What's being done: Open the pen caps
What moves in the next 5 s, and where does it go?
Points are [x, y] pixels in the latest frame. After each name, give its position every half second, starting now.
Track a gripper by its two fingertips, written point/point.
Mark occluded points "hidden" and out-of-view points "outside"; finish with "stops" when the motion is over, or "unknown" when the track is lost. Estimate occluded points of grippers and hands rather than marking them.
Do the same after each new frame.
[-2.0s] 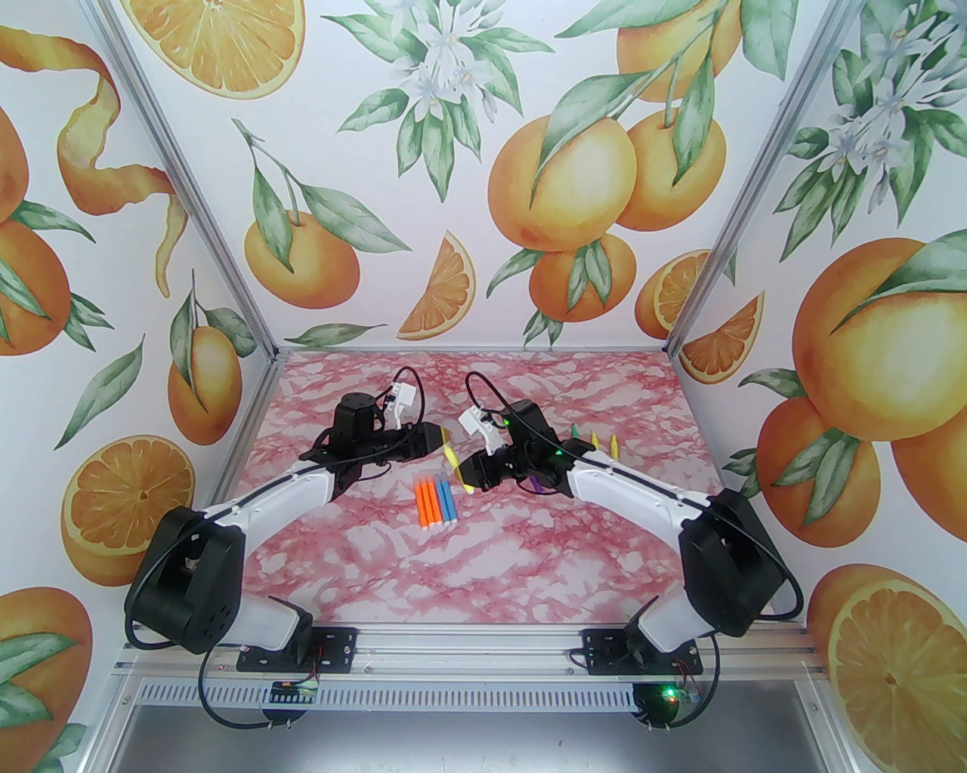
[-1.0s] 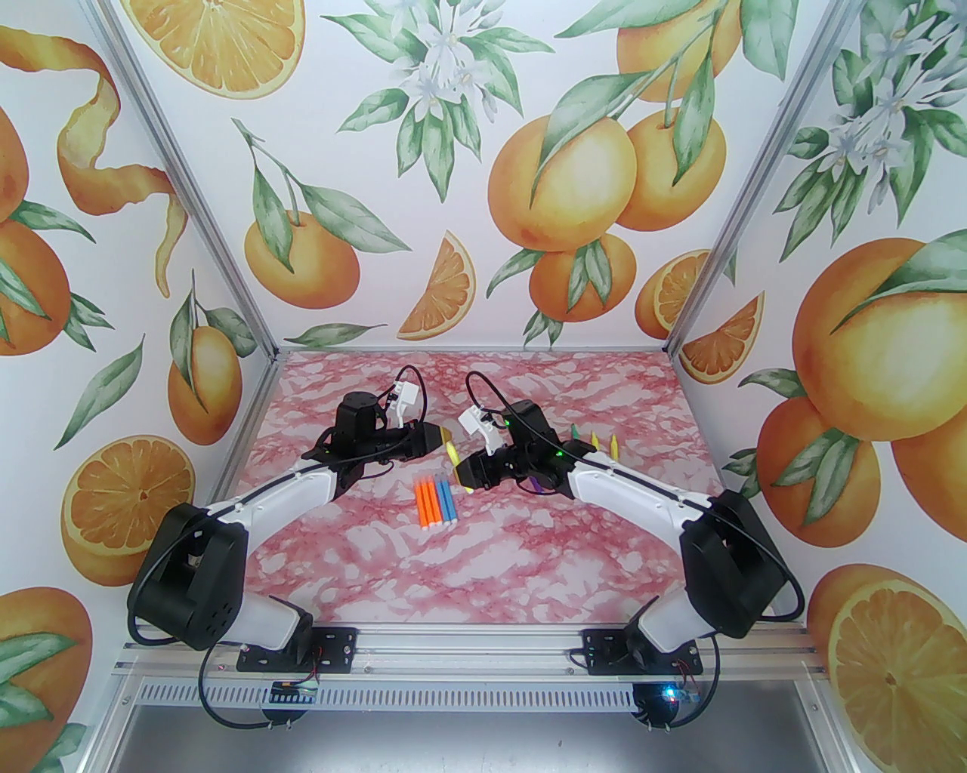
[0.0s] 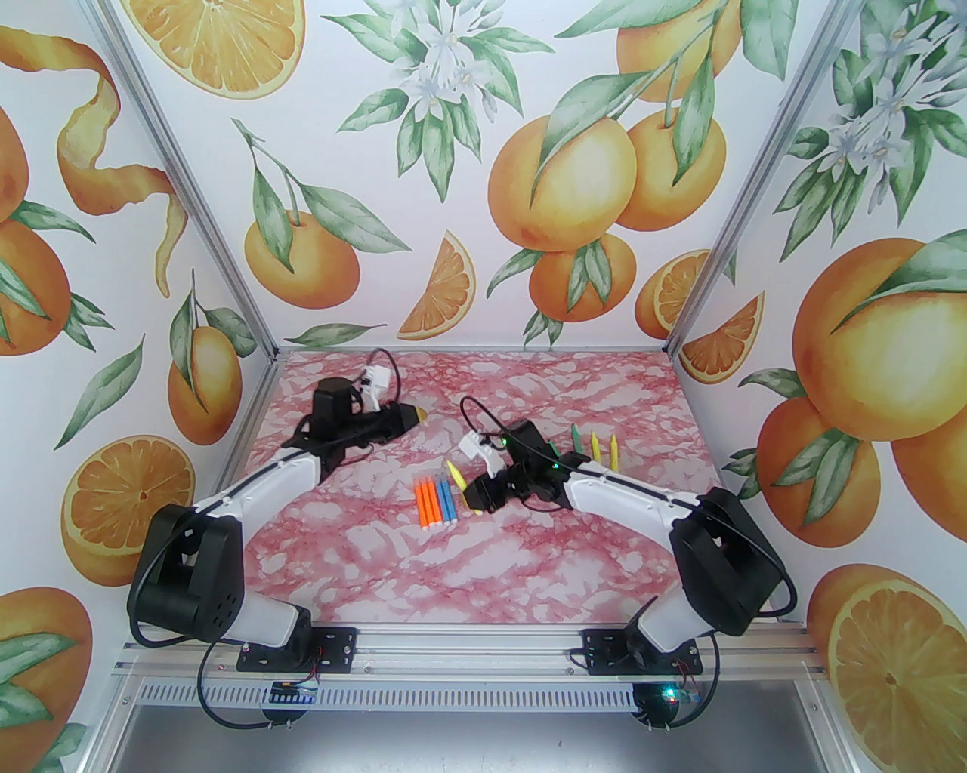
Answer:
yellow highlighter pen: [464, 488] [489, 483] [506, 468] [509, 473] stops
left gripper: [426, 412]/[426, 417] [387, 414]/[387, 418] [378, 441]/[378, 445] [389, 443]/[389, 447] [396, 443]/[396, 449] [400, 440]/[400, 451] [397, 430]/[397, 442] [381, 437]/[381, 449] stops
right gripper: [462, 497]/[467, 494] [489, 495]/[496, 492] [506, 480]/[512, 479] [508, 482]/[514, 481] [509, 484]/[516, 482] [503, 484]/[513, 481] [464, 487]/[473, 483] [444, 500]/[454, 495] stops

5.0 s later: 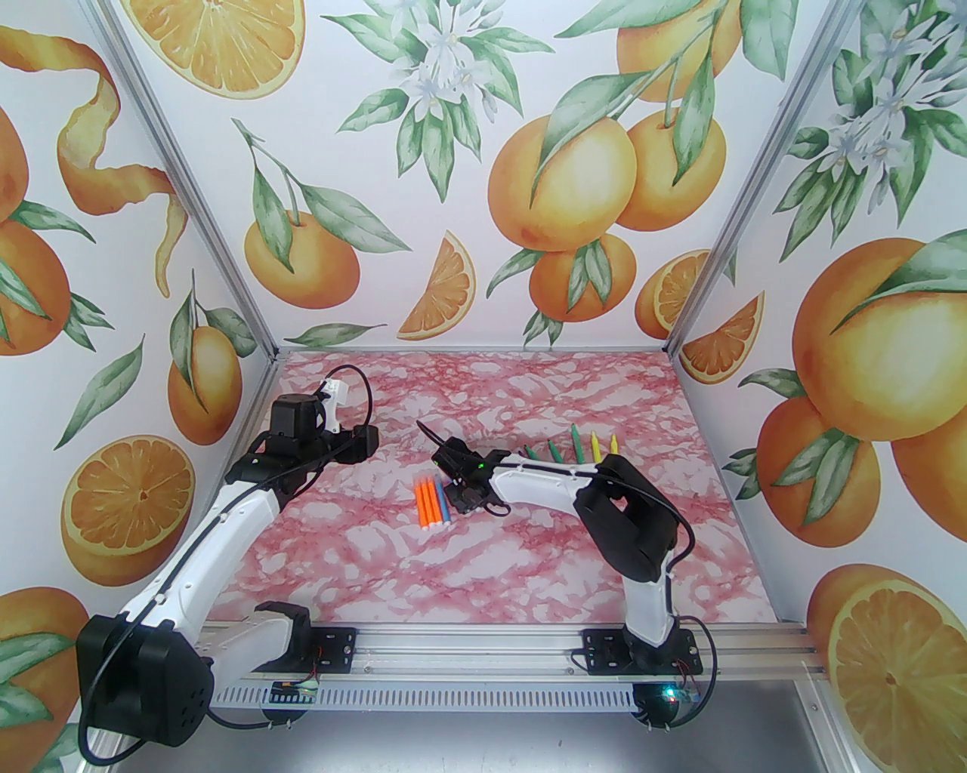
blue highlighter pen: [452, 497] [473, 486] [466, 477] [461, 469] [456, 465] [456, 465] [456, 465] [456, 466] [471, 489] [485, 484] [494, 480]
left gripper: [376, 435]/[376, 447] [382, 435]/[382, 447] [409, 436]/[409, 446] [430, 435]/[430, 444] [444, 432]/[444, 441] [449, 432]/[449, 440] [449, 433]/[449, 438] [449, 432]/[449, 436] [434, 412]/[434, 417] [409, 428]/[409, 433] [388, 446]/[388, 450]
right gripper: [450, 501]/[456, 500] [470, 492]/[476, 489] [465, 485]/[470, 482] [461, 479]/[465, 476] [456, 476]/[461, 473] [454, 476]/[460, 473] [452, 479]/[458, 476] [452, 480]/[458, 477] [471, 504]/[477, 501] [485, 500]/[491, 497] [494, 494]/[500, 491]

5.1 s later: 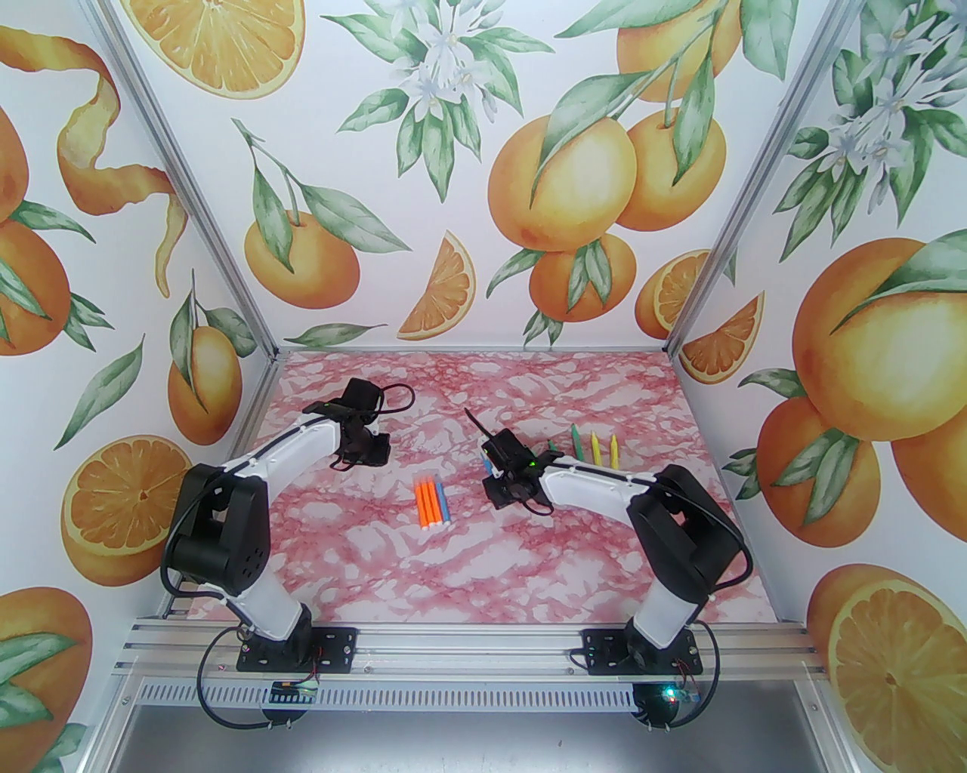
blue highlighter pen: [441, 500] [441, 500] [441, 500] [441, 500] [441, 500] [441, 500] [442, 499] [451, 495] [466, 486] [449, 476] [443, 473]
left gripper: [385, 450]/[385, 454] [381, 466]/[381, 471] [379, 465]/[379, 476] [378, 456]/[378, 467] [377, 446]/[377, 458] [372, 438]/[372, 450] [368, 436]/[368, 448] [369, 437]/[369, 449] [378, 437]/[378, 449] [401, 430]/[403, 441] [427, 436]/[427, 445]
right gripper: [494, 492]/[500, 489] [497, 495]/[503, 492] [494, 495]/[505, 492] [471, 500]/[481, 496] [448, 504]/[458, 500] [437, 506]/[447, 502] [438, 505]/[448, 502] [448, 501]/[454, 498] [464, 491]/[469, 488] [449, 483]/[454, 480] [443, 480]/[449, 477]

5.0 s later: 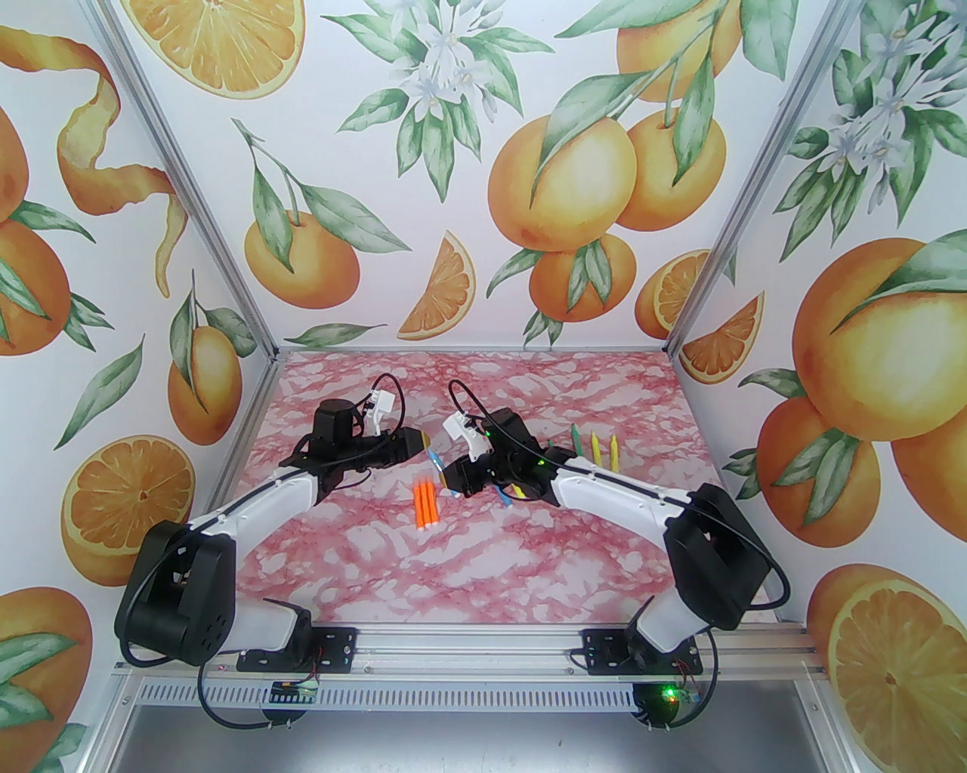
blue highlighter pen: [443, 473] [444, 473] [444, 473] [444, 473] [445, 475] [464, 492] [479, 487] [485, 485] [485, 487] [485, 488] hidden
left gripper: [429, 436]/[429, 445] [436, 437]/[436, 447] [438, 440]/[438, 446] [436, 439]/[436, 444] [430, 432]/[430, 437] [404, 420]/[404, 424] [376, 442]/[376, 447] [363, 467]/[363, 471] [365, 484]/[365, 489] [368, 487]/[368, 496] [372, 476]/[372, 487]
right gripper: [443, 480]/[449, 477] [444, 480]/[449, 477] [443, 480]/[449, 477] [443, 482]/[449, 479] [445, 487]/[451, 484] [465, 505]/[471, 502] [480, 499]/[486, 496] [485, 495]/[491, 492] [485, 495]/[491, 492] [484, 495]/[493, 492] [466, 496]/[476, 493]

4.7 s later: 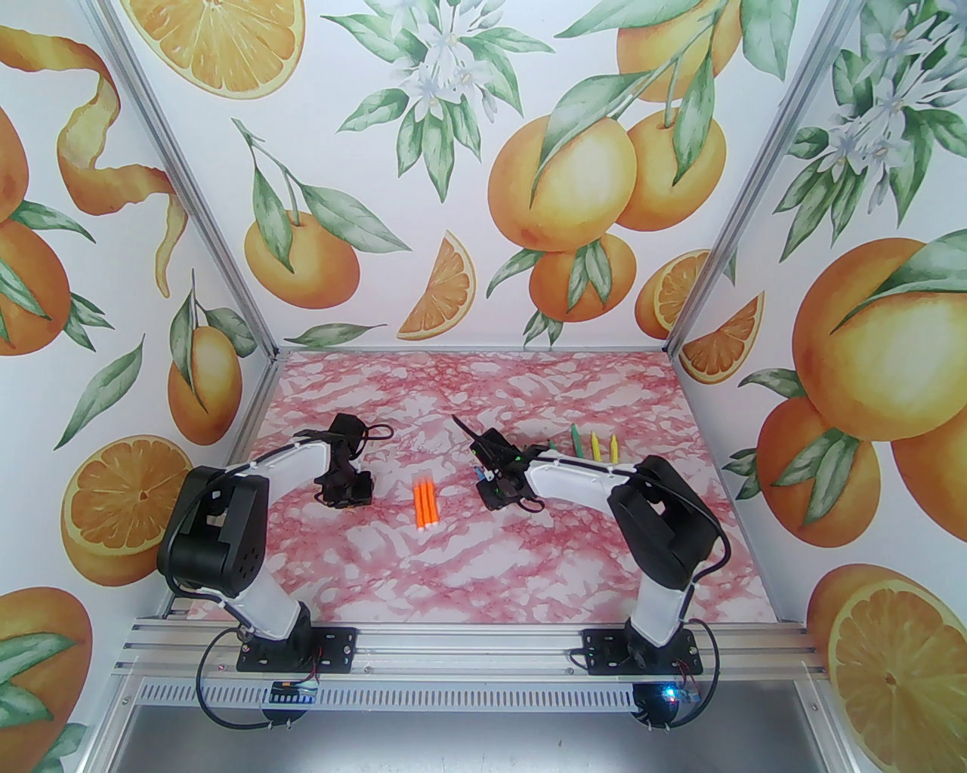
left gripper: [369, 486]/[369, 497] [373, 471]/[373, 482] [378, 456]/[378, 468] [370, 452]/[370, 464] [364, 451]/[364, 463] [363, 451]/[363, 463] [363, 451]/[363, 463] [363, 451]/[363, 463] [363, 451]/[363, 463] [367, 451]/[367, 463] [375, 450]/[375, 461]
right gripper: [483, 495]/[494, 492] [457, 497]/[467, 493] [431, 498]/[440, 494] [423, 503]/[433, 499] [422, 504]/[432, 500] [426, 504]/[434, 500] [427, 503]/[436, 499] [429, 502]/[438, 497] [435, 504]/[443, 500] [438, 503]/[444, 500] [447, 499]/[453, 496]

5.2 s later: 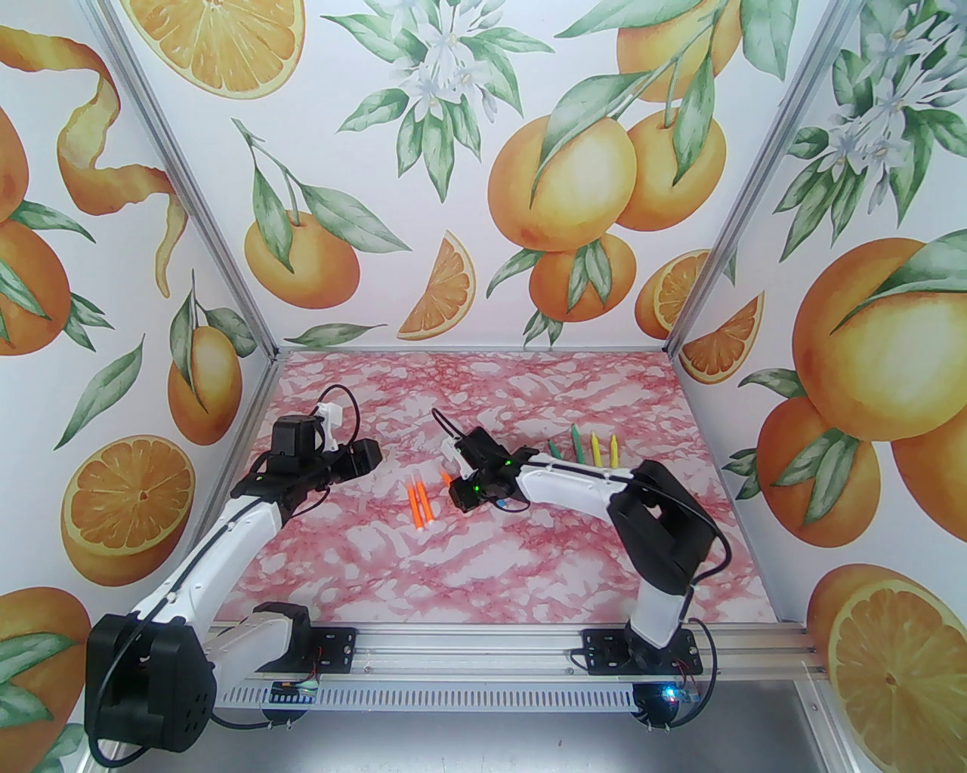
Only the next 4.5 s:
orange highlighter pen: [453, 489] [435, 482] [428, 474] stops
left gripper: [379, 448]/[381, 459] [396, 438]/[397, 448] [409, 442]/[411, 451] [416, 444]/[416, 453] [417, 445]/[417, 451] [418, 444]/[418, 449] [419, 445]/[419, 450] [419, 445]/[419, 451] [416, 444]/[416, 451] [410, 443]/[411, 454]
right gripper: [453, 497]/[459, 494] [437, 491]/[441, 486] [431, 485]/[435, 482] stops

